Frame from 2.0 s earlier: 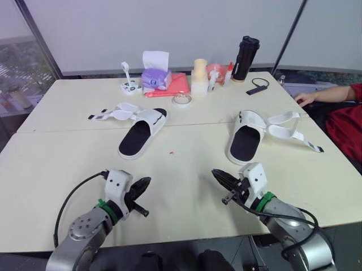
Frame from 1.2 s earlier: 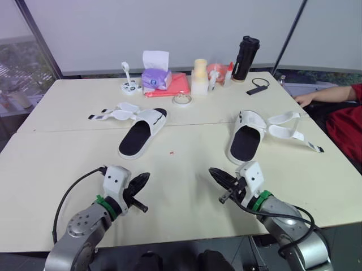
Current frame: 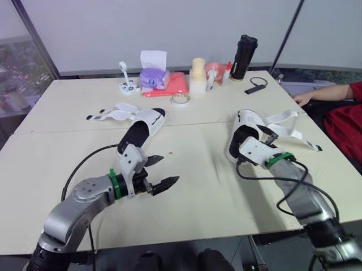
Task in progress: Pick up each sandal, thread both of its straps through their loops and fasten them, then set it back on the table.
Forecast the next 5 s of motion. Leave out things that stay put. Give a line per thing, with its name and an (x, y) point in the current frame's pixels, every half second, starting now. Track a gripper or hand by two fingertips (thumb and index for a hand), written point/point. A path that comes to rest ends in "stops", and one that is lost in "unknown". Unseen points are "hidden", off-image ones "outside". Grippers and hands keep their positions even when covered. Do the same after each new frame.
white sandal with black insole: (250, 135) (250, 135) (247, 135) (214, 156) (207, 171) (201, 170) (199, 178) (201, 178) stops
left gripper: (164, 157)/(180, 177) (163, 161)/(178, 181) (158, 161)/(175, 180) (154, 157)/(169, 176) (158, 161)/(172, 180) (158, 163)/(173, 181) (158, 164)/(172, 182) (158, 168)/(168, 185) (175, 179)/(178, 187) (181, 183)/(181, 187) (181, 183)/(181, 187)
right gripper: (235, 133)/(244, 129) (240, 115)/(244, 124) (248, 117)/(246, 124) (204, 141)/(206, 148) (194, 167)/(196, 172) (188, 167)/(191, 172) (189, 168)/(193, 174) (205, 150)/(210, 166) (214, 130)/(209, 151) (211, 125)/(208, 136) (201, 117)/(201, 120)

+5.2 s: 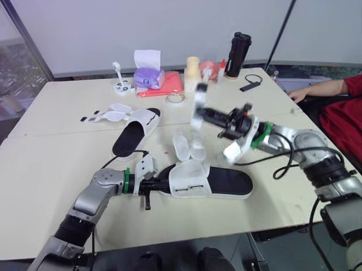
left gripper: (181, 183)/(181, 187) (181, 182)/(181, 186) (182, 183)/(182, 187) (183, 183)/(183, 187) (183, 183)/(183, 187) (184, 183)/(184, 187) (183, 183)/(183, 187) (177, 191)/(177, 194) (175, 191)/(175, 193) (177, 194)/(177, 196) (171, 190)/(171, 192)
right gripper: (196, 110)/(196, 112) (194, 158)/(194, 161) (203, 165)/(201, 172) (203, 178)/(196, 192) (190, 203)/(181, 214) (182, 198)/(172, 207) (187, 199)/(180, 209) (178, 198)/(171, 207) (172, 195)/(164, 203) (180, 194)/(173, 202) (190, 196)/(184, 203)

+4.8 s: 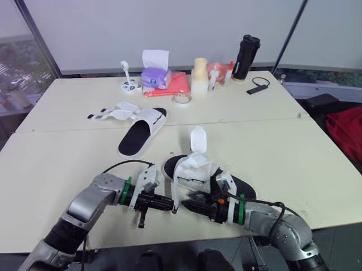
left gripper: (179, 205)/(179, 207) (159, 167)/(159, 168) (184, 160)/(184, 162) (186, 169)/(186, 173) (186, 169)/(185, 173) (184, 168)/(184, 172) (184, 168)/(183, 171) (183, 168)/(183, 172) (184, 172)/(184, 176) stops
right gripper: (187, 194)/(181, 202) (194, 198)/(188, 206) (198, 196)/(192, 203) (198, 195)/(192, 201) (175, 192)/(168, 197) (165, 182)/(162, 185) (178, 186)/(177, 188) (203, 179)/(203, 181) (204, 159)/(204, 161) (208, 162)/(207, 164) (208, 156)/(202, 162)
human hand: outside outside outside outside outside outside outside outside outside (356, 118)/(352, 121) (358, 130)/(339, 130)

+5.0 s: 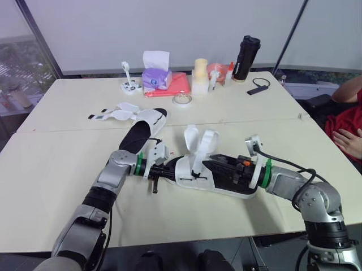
right gripper: (208, 156)/(202, 162) (198, 162)/(195, 164) (198, 162)/(198, 163) (200, 164)/(199, 166) (199, 168)/(199, 170) (198, 169)/(198, 170) (198, 170)/(197, 171) (199, 176)/(199, 177) (209, 164)/(200, 173) (206, 164)/(200, 171) (200, 168)/(198, 171)

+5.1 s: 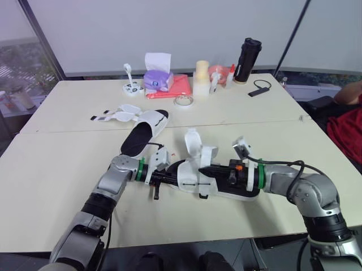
white sandal with black insole: (210, 177) (210, 177) (210, 176) (210, 176) (210, 176) (210, 178) (213, 181) (213, 181) (215, 181) stops
right gripper: (199, 169)/(198, 171) (200, 178)/(197, 181) (204, 183)/(198, 190) (208, 189)/(198, 199) (203, 200)/(200, 203) (206, 215)/(205, 217) (204, 200)/(203, 202) (208, 151)/(208, 153) (207, 148)/(204, 154) (195, 162)/(188, 175) (195, 162)/(190, 172)

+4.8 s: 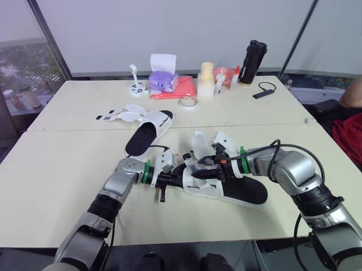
right gripper: (197, 161)/(191, 174) (191, 163)/(188, 169) (187, 162)/(185, 165) (185, 162)/(180, 170) (184, 163)/(182, 168) (197, 146)/(196, 149) (209, 137)/(208, 139) (212, 143)/(212, 145) (215, 148)/(215, 150) (220, 153)/(219, 155) (219, 140)/(217, 142)

